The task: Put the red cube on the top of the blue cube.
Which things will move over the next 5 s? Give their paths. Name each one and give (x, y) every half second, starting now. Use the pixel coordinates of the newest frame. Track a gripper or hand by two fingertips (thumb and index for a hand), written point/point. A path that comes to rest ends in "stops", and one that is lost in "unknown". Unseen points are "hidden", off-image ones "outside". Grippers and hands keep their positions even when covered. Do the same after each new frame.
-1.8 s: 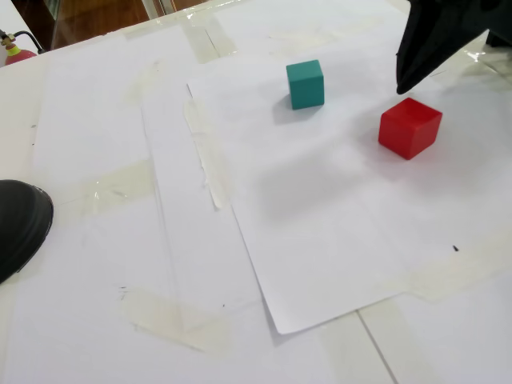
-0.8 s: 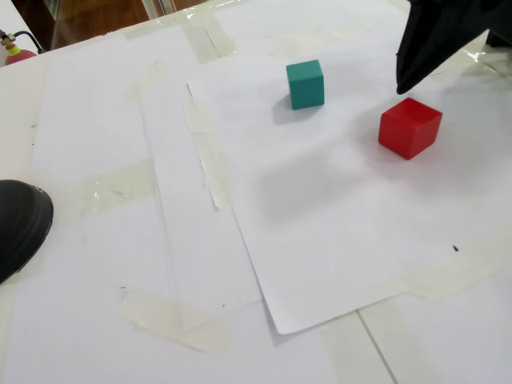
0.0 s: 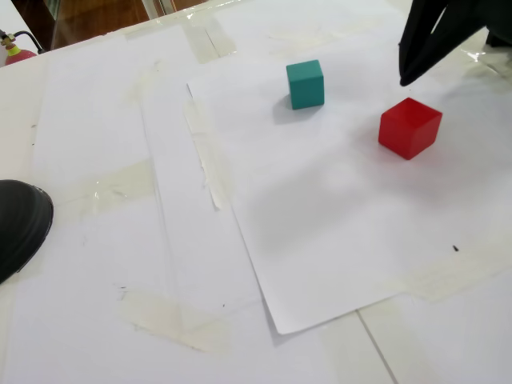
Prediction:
black robot gripper: (402, 81)/(404, 85) outside outside outside (450, 79)/(466, 89) (417, 81)/(458, 97) (391, 81)/(462, 112) (372, 110)/(449, 149) (375, 124)/(443, 157) (378, 134)/(436, 163) (382, 131)/(431, 157)

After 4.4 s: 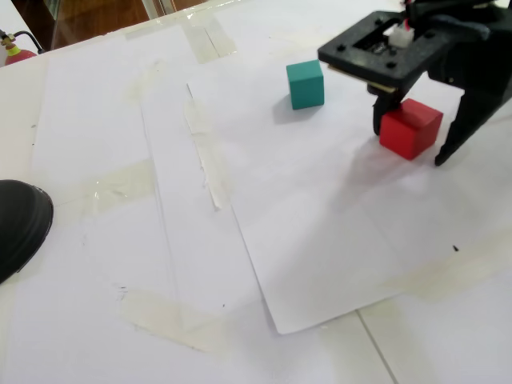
red cube: (411, 129) (411, 129) (411, 130) (395, 101) (374, 65) (344, 50) (312, 48) (299, 46) (295, 49) (298, 54) (301, 55)
black robot gripper: (378, 134)/(438, 164) (381, 131)/(432, 158) (385, 128)/(426, 152) (369, 98)/(412, 124) (350, 61)/(394, 90) (325, 44)/(360, 74) (300, 41)/(322, 71) (288, 39)/(309, 68) (285, 42)/(304, 71) (287, 47)/(306, 76) (290, 49)/(309, 77)

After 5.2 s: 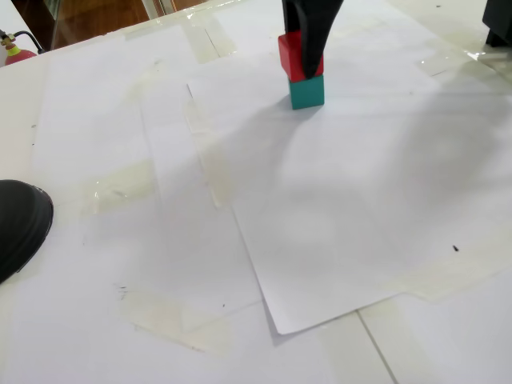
red cube: (302, 54) (302, 54) (302, 54) (302, 54) (302, 54) (302, 54) (311, 52) (310, 99) (309, 111) stops
teal blue cube: (306, 84) (306, 84) (306, 84) (306, 84) (306, 84) (306, 84) (306, 80) (319, 27) (368, 68) (414, 122) (414, 122)
human hand: outside outside outside outside outside outside (329, 72)/(285, 86) (344, 18)/(292, 40) (368, 19)/(305, 30) (389, 34)/(315, 30) outside

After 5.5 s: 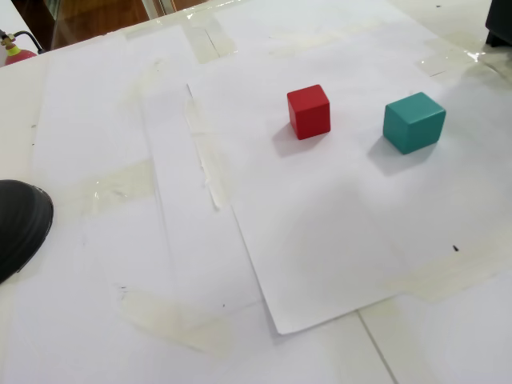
red cube: (309, 111) (309, 111) (309, 111) (309, 111) (309, 111) (309, 111) (309, 112) (310, 113) (320, 112) (338, 67) (367, 25)
black robot gripper: outside (362, 0)/(374, 2) (340, 31)/(354, 38) (311, 55)/(336, 75) (298, 70)/(328, 97) (293, 90)/(321, 120) (293, 101)/(318, 132) (295, 107)/(318, 137) (305, 105)/(329, 135) (320, 61)/(352, 90) (346, 18)/(382, 48)

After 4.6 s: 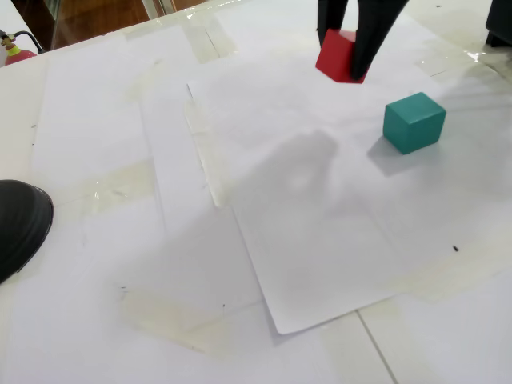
red cube: (342, 56) (373, 18) (421, 8) (441, 28) (427, 50) (422, 70) (420, 83) (417, 89) stops
black robot gripper: (323, 50)/(357, 78) (351, 10)/(388, 40) (395, 2)/(442, 33) (414, 30)/(462, 54) (402, 50)/(449, 75) (396, 69)/(443, 94) (394, 82)/(439, 106) (388, 88)/(432, 114) (387, 90)/(431, 117) (383, 90)/(433, 122) (379, 91)/(434, 127)

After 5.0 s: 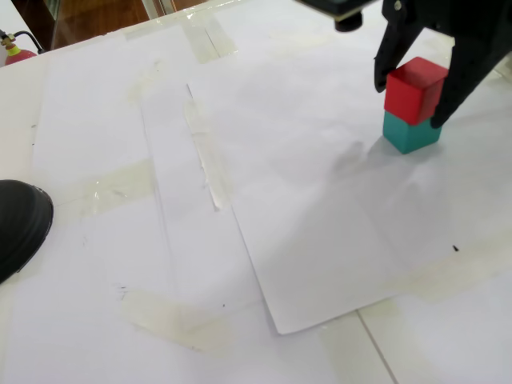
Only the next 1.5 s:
black robot gripper: (379, 91)/(434, 127) (371, 86)/(433, 134) (372, 75)/(437, 125) (374, 31)/(448, 75)

